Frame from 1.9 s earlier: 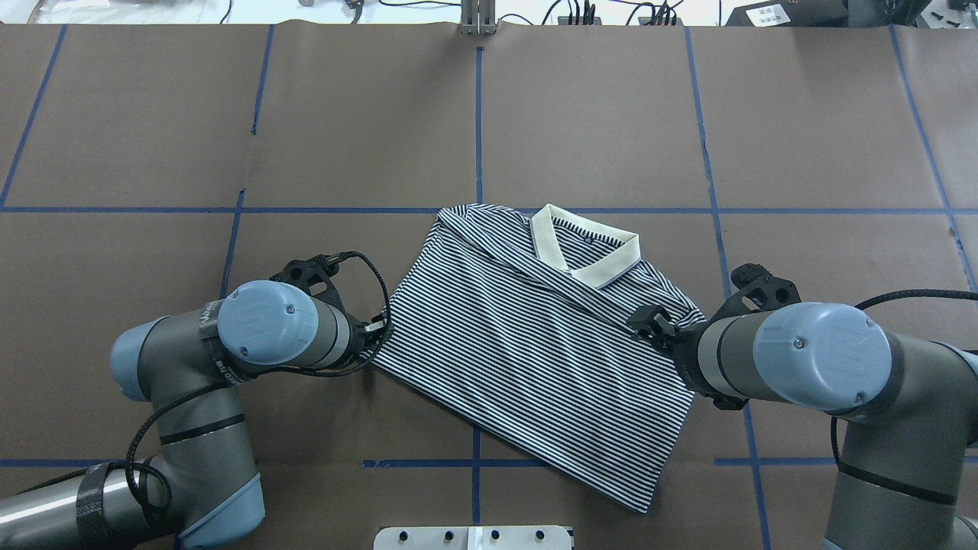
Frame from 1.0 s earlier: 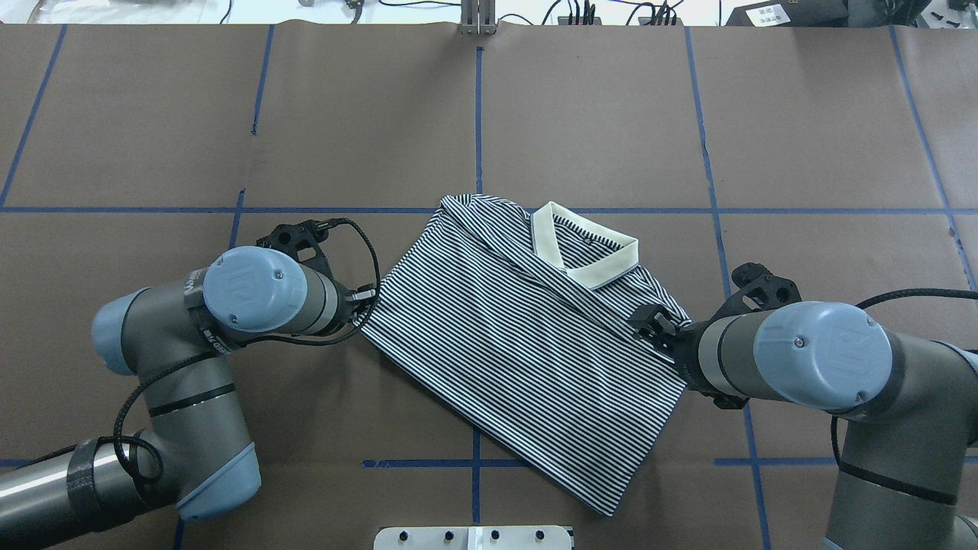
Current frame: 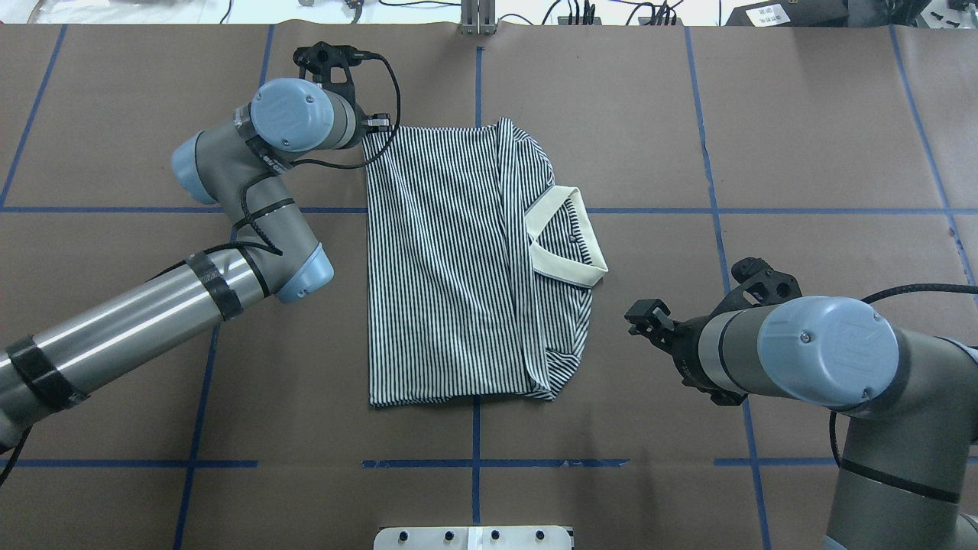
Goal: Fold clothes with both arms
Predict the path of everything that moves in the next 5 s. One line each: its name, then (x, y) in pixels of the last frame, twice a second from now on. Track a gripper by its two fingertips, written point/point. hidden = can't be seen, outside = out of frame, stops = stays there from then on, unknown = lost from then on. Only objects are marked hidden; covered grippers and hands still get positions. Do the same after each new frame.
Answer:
striped polo shirt: (472, 263) (462, 254) (452, 245) (443, 237) stops
robot's left gripper: (363, 126)/(364, 126) (337, 98)/(349, 99) (301, 83)/(320, 85) (277, 104)/(296, 106) (275, 108)/(294, 110) (278, 112)/(297, 113) (278, 112)/(297, 113) (279, 111)/(298, 113) (270, 114)/(289, 116) stops
robot's right gripper: (635, 329)/(684, 375) (632, 316)/(680, 363) (578, 305)/(627, 348) (515, 323)/(572, 348) (481, 335)/(540, 341) (480, 343)/(536, 343) (524, 339)/(580, 336) (580, 335)/(639, 327) (526, 312)/(583, 304) (499, 296)/(553, 289) (523, 269)/(577, 262)

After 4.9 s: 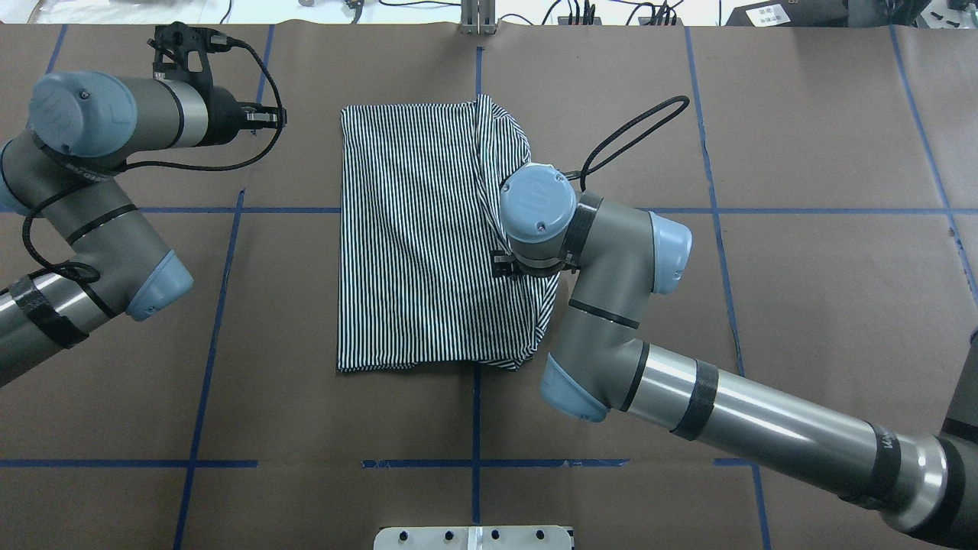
robot's right gripper: (518, 274)/(571, 267) (573, 253)/(627, 246) (525, 218)/(579, 214) (497, 205)/(550, 202) (485, 211)/(538, 208) (486, 219)/(538, 216) (497, 216)/(549, 212) (532, 196)/(583, 191) (505, 201)/(559, 205) (499, 272)/(547, 302) (515, 308)/(550, 339)

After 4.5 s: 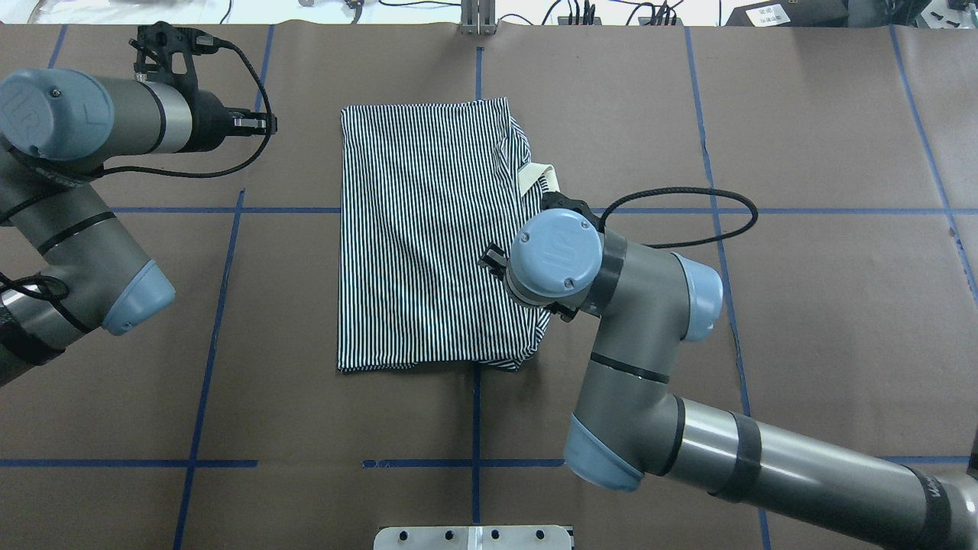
striped polo shirt: (443, 237) (443, 237) (443, 237) (443, 237) (443, 237) (443, 237) (445, 241) (453, 257) stops
robot's left gripper: (256, 123)/(277, 125) (256, 123)/(277, 125) (257, 123)/(278, 124) (257, 122)/(278, 124) (257, 121)/(278, 123) (251, 124)/(272, 125) (257, 133)/(278, 132) (323, 232)/(344, 224) (343, 334)/(367, 323) (339, 364)/(366, 354) (342, 384)/(370, 373)
robot's right gripper: (499, 273)/(548, 303) (515, 309)/(550, 339) (517, 313)/(549, 342) (519, 315)/(550, 343) (522, 318)/(548, 341) (532, 330)/(533, 331) (527, 335)/(529, 336) (543, 354)/(544, 355) (548, 361)/(549, 362) stops

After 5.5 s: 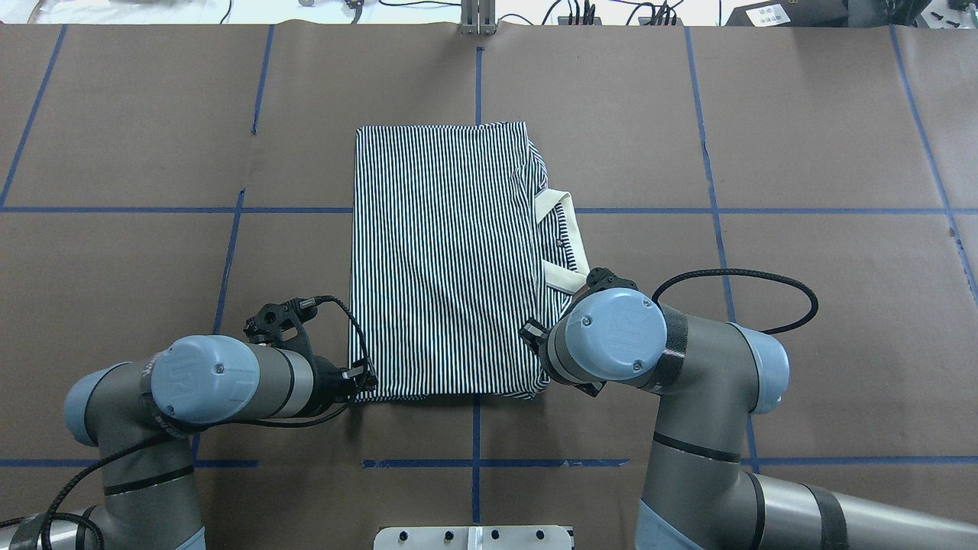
striped polo shirt: (457, 263) (461, 270) (465, 277) (470, 282) (474, 254) (475, 238) (474, 229) stops
robot's left gripper: (348, 394)/(375, 383) (349, 395)/(370, 386) (360, 390)/(361, 390) (372, 388)/(373, 388) (387, 284)/(389, 284) (385, 199)/(386, 199) (390, 172)/(391, 171) (367, 146)/(379, 143) (382, 139)/(401, 134) (441, 182)/(441, 182) (450, 202)/(451, 202)
robot's right gripper: (548, 362)/(549, 363) (547, 362)/(548, 363) (547, 363)/(548, 364) (554, 382)/(555, 383) (561, 306)/(562, 307) (547, 207)/(548, 208) (536, 163)/(537, 164) (537, 107)/(563, 133) (550, 79)/(587, 117) (554, 90)/(593, 129) (535, 118)/(576, 157)

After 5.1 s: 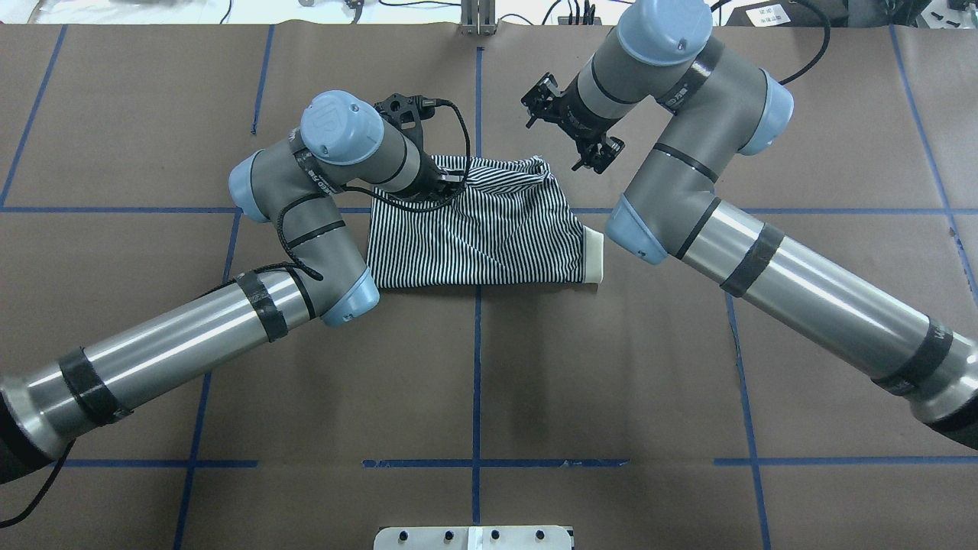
robot's left gripper: (448, 197)/(449, 196) (429, 140)/(429, 140) (383, 84)/(383, 84) (365, 67)/(366, 67) (359, 70)/(359, 70) (339, 67)/(339, 67) (272, 49)/(272, 49) (100, 19)/(100, 19) outside outside outside
robot's right gripper: (530, 127)/(572, 166) (503, 172)/(546, 207) (491, 172)/(533, 205) (488, 199)/(500, 208) (511, 187)/(511, 187) (565, 119)/(565, 119) (649, 87)/(649, 87) (833, 93)/(833, 93) outside outside outside

